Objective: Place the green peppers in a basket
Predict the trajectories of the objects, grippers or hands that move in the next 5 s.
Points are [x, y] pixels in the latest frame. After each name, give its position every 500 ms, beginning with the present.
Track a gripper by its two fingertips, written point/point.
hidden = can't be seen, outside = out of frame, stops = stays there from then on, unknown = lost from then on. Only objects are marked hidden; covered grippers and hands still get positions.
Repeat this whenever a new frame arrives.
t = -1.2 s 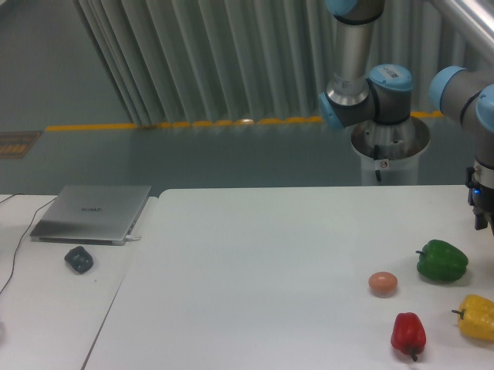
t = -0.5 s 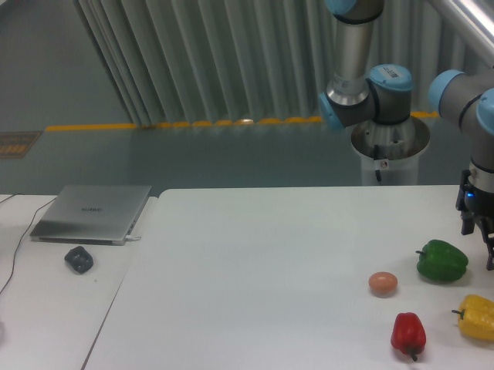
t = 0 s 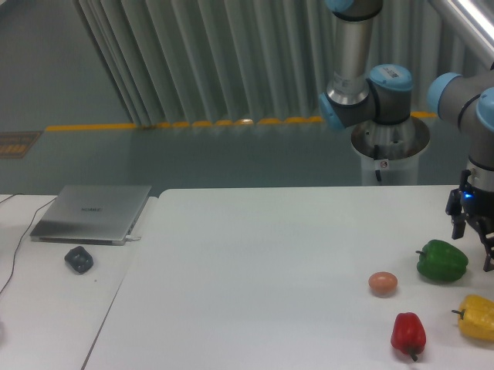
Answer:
green bell pepper: [442, 261] [442, 261] [442, 261] [442, 261] [442, 261] [442, 261] [442, 266] [457, 255] hidden hidden hidden
gripper: [490, 266]/[459, 237] [483, 272]/[446, 245] [482, 274]/[449, 246] [464, 274]/[452, 240] [460, 268]/[454, 233] [452, 274]/[446, 239] [446, 278]/[441, 244] [451, 263]/[448, 251] [486, 245]/[482, 233] outside outside

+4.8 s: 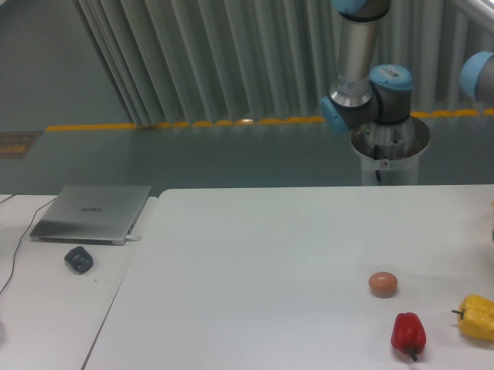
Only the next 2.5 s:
gripper: outside outside outside outside outside outside/[492, 220]

